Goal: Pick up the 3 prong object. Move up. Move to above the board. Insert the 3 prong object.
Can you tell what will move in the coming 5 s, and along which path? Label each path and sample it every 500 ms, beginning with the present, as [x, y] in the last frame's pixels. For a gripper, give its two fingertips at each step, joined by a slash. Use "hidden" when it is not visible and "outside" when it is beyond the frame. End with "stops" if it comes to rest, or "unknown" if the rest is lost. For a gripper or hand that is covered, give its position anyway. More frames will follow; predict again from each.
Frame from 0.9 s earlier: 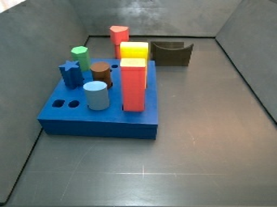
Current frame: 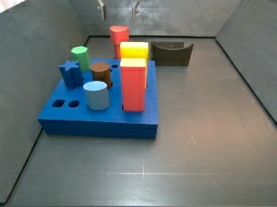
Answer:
red three-prong peg: [120, 42] [120, 42] [120, 42] [119, 42] [118, 42] [117, 39] [119, 28] [125, 11] [131, 3] [132, 1] hidden
gripper: [133, 21]/[107, 20] [133, 34]/[108, 33] [133, 41]/[108, 40] [127, 43]/[112, 42] [124, 43]/[113, 42] [124, 41]/[113, 40] [124, 28]/[112, 27] [135, 5]/[123, 5] outside outside outside

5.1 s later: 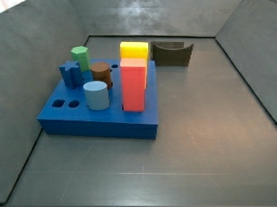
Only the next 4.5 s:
red three-prong peg: hidden hidden [129, 1] [121, 19] [114, 38] [109, 45] [105, 46] [104, 47] [109, 52] [111, 62]
gripper: outside outside outside [124, 12]/[107, 10] [120, 37]/[105, 36] [120, 46]/[105, 46] [114, 47]/[98, 47] [114, 47]/[98, 47] [119, 52]/[104, 52] [119, 63]/[105, 63]

